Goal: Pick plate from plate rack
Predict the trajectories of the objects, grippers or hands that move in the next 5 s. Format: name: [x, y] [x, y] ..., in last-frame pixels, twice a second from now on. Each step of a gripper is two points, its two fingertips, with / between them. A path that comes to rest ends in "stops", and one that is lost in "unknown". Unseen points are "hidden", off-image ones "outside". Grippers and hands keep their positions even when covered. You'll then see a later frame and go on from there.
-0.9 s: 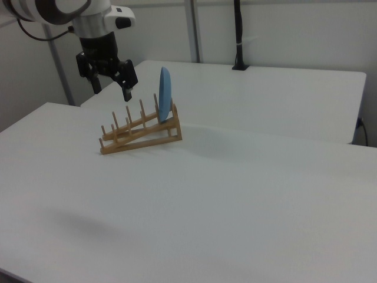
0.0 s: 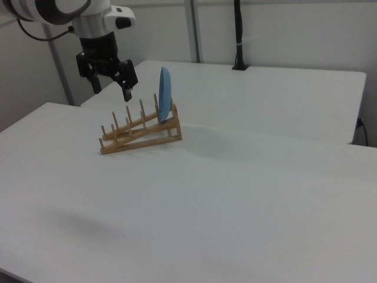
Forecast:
blue plate: [165, 95] [165, 95] [165, 95] [165, 95] [165, 95] [165, 95] [165, 95] [164, 95] [163, 91] [159, 91] [153, 101]
gripper: [128, 99]/[101, 93] [129, 99]/[101, 93] [147, 94]/[116, 94] [168, 78]/[143, 77] [169, 85]/[149, 77] [176, 87]/[157, 78] [171, 83]/[164, 80] [169, 86]/[163, 85] [168, 92]/[167, 92] [170, 82]/[168, 82] [174, 75]/[173, 75]

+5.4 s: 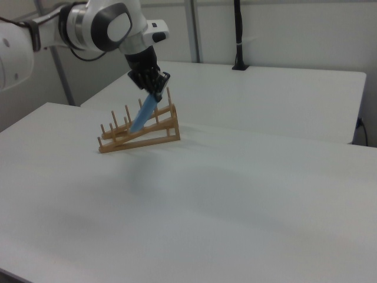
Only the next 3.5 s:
blue plate: [147, 109] [137, 146] [128, 183] [126, 200] [127, 204] stops
gripper: [159, 101]/[157, 101] [139, 144]/[136, 143] [145, 187]/[142, 186] [153, 204]/[150, 203] [168, 200]/[146, 190] [166, 146]/[140, 133] [127, 108]/[104, 93] [121, 100]/[98, 91]

